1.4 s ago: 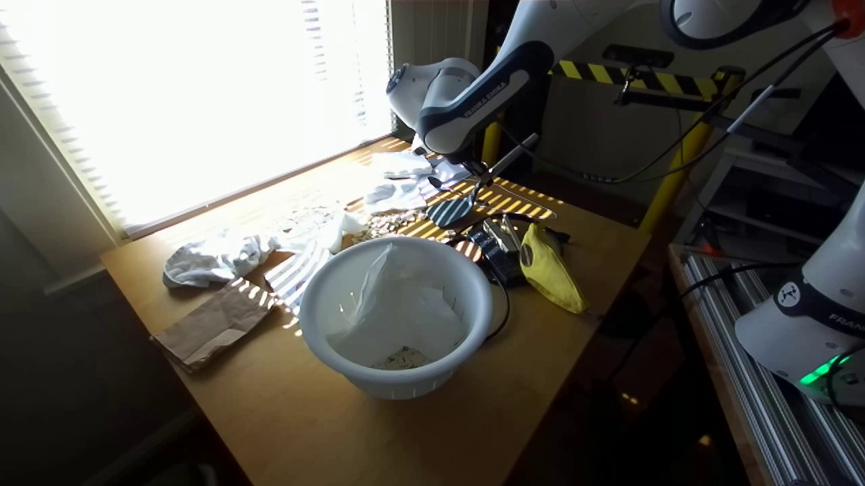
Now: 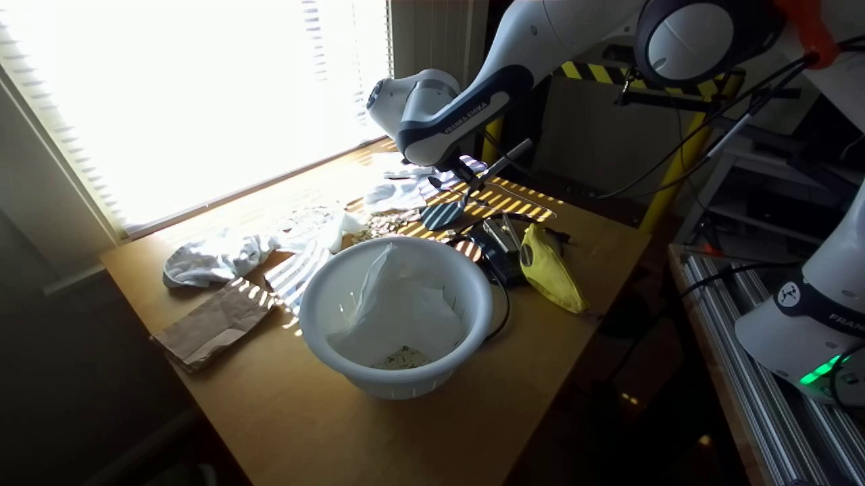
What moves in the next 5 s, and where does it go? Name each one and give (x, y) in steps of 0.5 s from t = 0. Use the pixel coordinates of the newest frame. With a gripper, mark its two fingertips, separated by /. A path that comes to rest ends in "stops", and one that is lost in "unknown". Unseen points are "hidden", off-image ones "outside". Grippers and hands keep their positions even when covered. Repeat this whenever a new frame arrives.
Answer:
dark spatula with metal handle: (472, 188) (458, 193) (444, 198) (431, 203) (424, 205) (417, 205) (411, 180) (397, 162) (377, 155) (362, 154) (346, 159)
pile of letter tiles: (384, 224) (381, 225) (379, 225) (376, 225) (372, 225) (367, 223) (364, 205) (358, 193) (340, 187) (329, 187) (316, 196)
cream letter tile: hidden hidden hidden hidden hidden hidden (351, 208) (346, 193) (327, 187) (313, 186) (299, 195)
cream letter tile: hidden hidden hidden hidden hidden hidden (358, 213) (352, 198) (334, 191) (322, 191) (308, 200)
gripper: (479, 183)/(483, 186) (461, 187)/(465, 191) (451, 187)/(455, 192) (436, 200)/(439, 204) (426, 210)/(429, 214) (424, 199)/(427, 203) (423, 171)/(427, 174) (408, 150)/(413, 153) (387, 144)/(394, 147) (375, 139)/(382, 142) (368, 144)/(376, 146)

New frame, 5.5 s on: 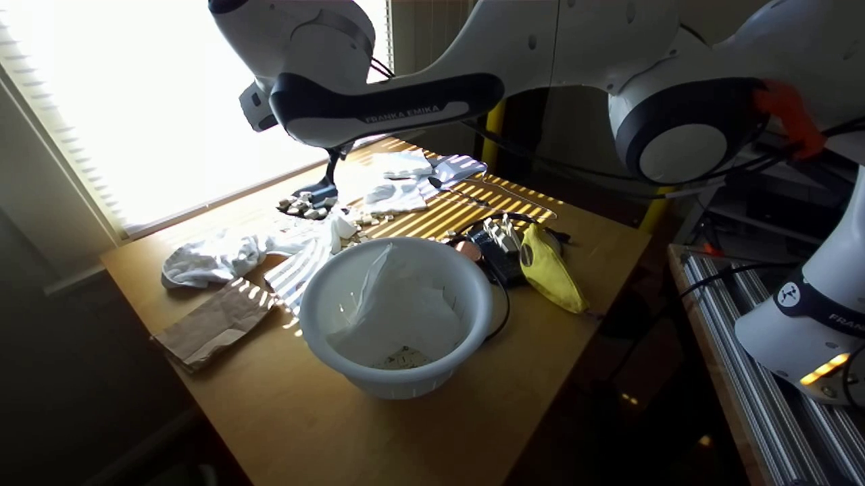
dark spatula with metal handle: (330, 165) (311, 172) (293, 178) (288, 181) (275, 191) (258, 204) (253, 208) (248, 210) (234, 214) (216, 219) (217, 223)
pile of letter tiles: (303, 207) (297, 216) (294, 224) (291, 229) (280, 239) (273, 253) (276, 254) stops
cream letter tile: (284, 205) (276, 219) (274, 245) (277, 339) stops
cream letter tile: (293, 211) (287, 222) (282, 231) (271, 234) (260, 245) (251, 261) (319, 352) (343, 384) stops
gripper: (336, 151)/(345, 153) (314, 158)/(324, 159) (286, 161)/(297, 160) (288, 165)/(299, 164) (268, 173)/(280, 172) (247, 192)/(259, 190) (244, 201)/(256, 198) (237, 203)/(249, 199) (224, 210)/(235, 204) (201, 215)/(212, 208) (205, 219)/(216, 212)

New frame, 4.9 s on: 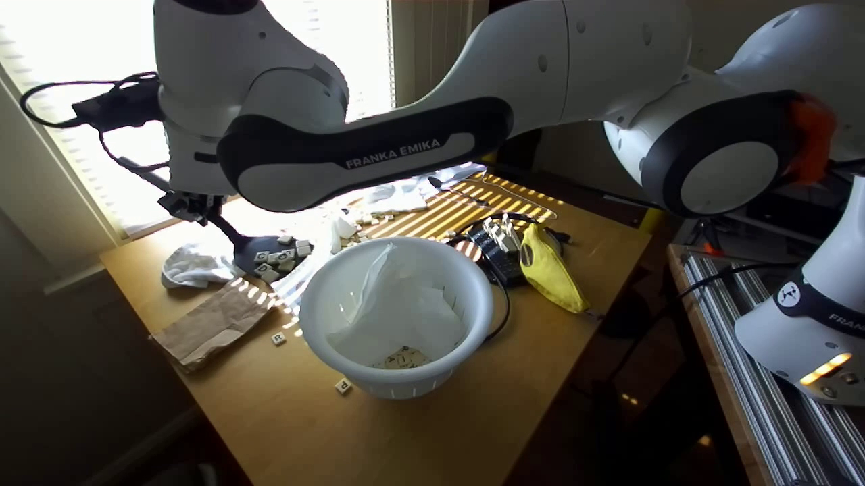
dark spatula with metal handle: (218, 220) (211, 243) (192, 267) (172, 292) (151, 316) (185, 289) (218, 262) (250, 236) (267, 232) (285, 217) (297, 199)
pile of letter tiles: (280, 257) (275, 277) (270, 297) (265, 316) (261, 336) (272, 317) (284, 298) (295, 279) (300, 275) (314, 258) (329, 239)
gripper: (204, 218)/(216, 211) (195, 239)/(207, 231) (167, 250)/(179, 241) (127, 309)/(139, 297) (137, 320)/(147, 307) (176, 275)/(185, 266) (211, 255)/(220, 248) (242, 237)/(252, 232) (256, 224)/(266, 220) (271, 212)/(281, 208) (287, 190)/(297, 186)

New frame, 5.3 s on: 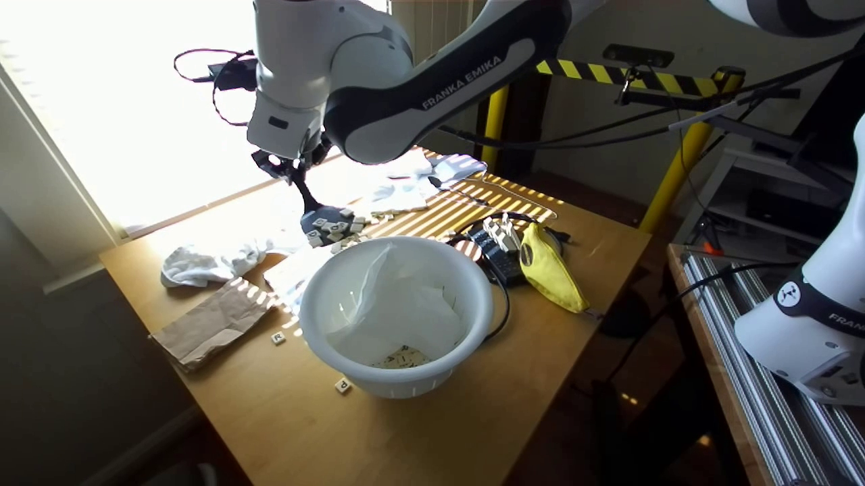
dark spatula with metal handle: (303, 189) (296, 198) (274, 227) (272, 205) (282, 183) (365, 162) (417, 173) (438, 195) (442, 200) stops
pile of letter tiles: (335, 229) (339, 238) (342, 281) hidden hidden hidden hidden hidden hidden hidden hidden
gripper: (290, 180)/(301, 177) (280, 185)/(291, 180) (257, 217)/(268, 208) (237, 201)/(247, 190) (267, 178)/(279, 169) (349, 145)/(360, 142) (410, 162)/(420, 163) (439, 188)/(448, 191) (440, 197)/(448, 200) (436, 224)/(444, 226) (434, 201)/(458, 206)

